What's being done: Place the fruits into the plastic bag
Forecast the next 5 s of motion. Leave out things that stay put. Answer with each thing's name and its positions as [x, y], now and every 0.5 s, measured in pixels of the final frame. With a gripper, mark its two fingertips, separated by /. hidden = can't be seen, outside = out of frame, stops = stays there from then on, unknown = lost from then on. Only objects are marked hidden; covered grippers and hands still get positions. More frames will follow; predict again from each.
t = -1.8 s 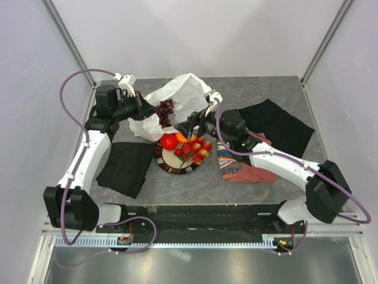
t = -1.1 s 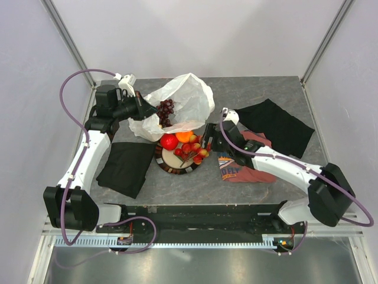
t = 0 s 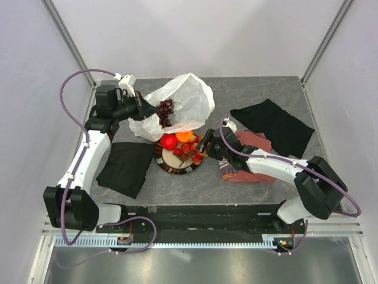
bunch of red lychees: [193, 150] [191, 150] [190, 151] [190, 151] [191, 151] [194, 153] [193, 139] [183, 106] [175, 105] [169, 111] [169, 117]
robot's right gripper: [196, 147]/[207, 152] [195, 150]/[206, 154] [193, 153]/[204, 157] [196, 154]/[204, 156] [196, 153]/[203, 155] [194, 146]/[201, 147] [195, 135]/[203, 134] [186, 98]/[194, 97] [172, 97]/[179, 96] [160, 107]/[167, 107] [163, 111]/[175, 110]

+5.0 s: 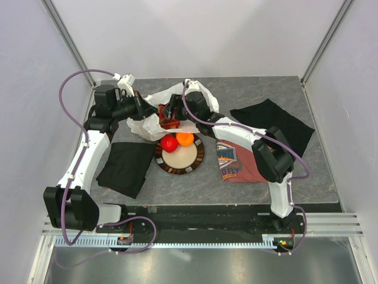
white plastic bag with citrus print: [173, 111] [176, 114] [177, 114] [177, 112] [178, 95] [181, 103] stops
robot's left gripper: [157, 109]/[157, 109] [157, 109]/[157, 109] [157, 109]/[157, 109] [157, 109]/[157, 109] [126, 73]/[126, 73] [135, 92]/[135, 92] [142, 97]/[142, 97] stops
robot's right gripper: [163, 111]/[175, 110] [178, 102]/[195, 99] [215, 107]/[236, 107] [228, 115]/[228, 115] [223, 44]/[223, 44] [216, 69]/[216, 69] [210, 70]/[230, 68] [204, 92]/[224, 84] [184, 146]/[200, 135] [184, 154]/[200, 144] [179, 150]/[195, 140]

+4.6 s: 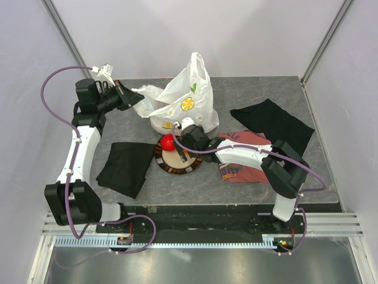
orange: [187, 145] [187, 145] [187, 145] [187, 146] [165, 95] [183, 99] [190, 106] [194, 109] [194, 109] [195, 111] hidden
robot's right gripper: [183, 153]/[199, 143] [178, 149]/[193, 139] [181, 151]/[194, 142] [180, 150]/[193, 140] [153, 89]/[170, 78] [179, 105]/[193, 98] [186, 105]/[202, 101] [191, 113]/[206, 108] [189, 112]/[206, 107] [177, 93]/[193, 87] [160, 134]/[175, 122]

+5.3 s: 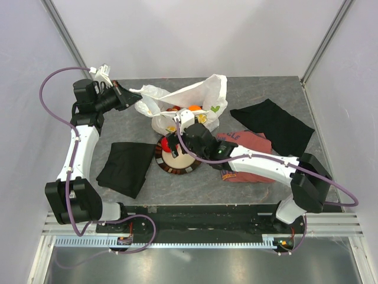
red apple: [169, 144] [169, 144] [169, 144] [170, 144] [171, 145] [172, 151] [171, 104] [176, 100] [182, 103] [184, 109] [185, 112]
robot's right gripper: [169, 144]/[185, 133] [169, 148]/[186, 139] [171, 145]/[188, 137] [163, 144]/[180, 136] [164, 145]/[178, 139] [165, 154]/[177, 145] [167, 106]/[179, 98] [169, 101]/[183, 96] [178, 104]/[192, 100] [180, 114]/[194, 111] [177, 116]/[194, 111]

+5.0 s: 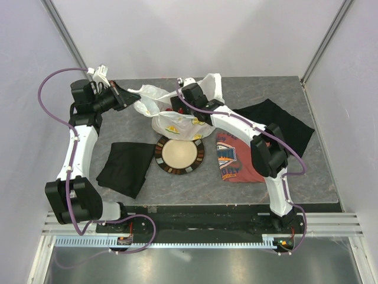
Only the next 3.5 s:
white plastic bag with citrus print: [182, 109] [182, 109] [182, 109] [188, 99] [185, 97] stops
robot's left gripper: [140, 96]/[140, 96] [140, 96]/[140, 96] [140, 96]/[140, 96] [138, 82]/[138, 82] [139, 61]/[139, 61] [145, 73]/[151, 70] [125, 61]/[140, 59] [111, 100]/[130, 97]
robot's right gripper: [176, 115]/[193, 110] [172, 94]/[189, 84] [213, 83]/[236, 79] [227, 68]/[227, 68] [232, 57]/[232, 57] [221, 68]/[232, 69] [222, 63]/[238, 62] [251, 86]/[271, 88]

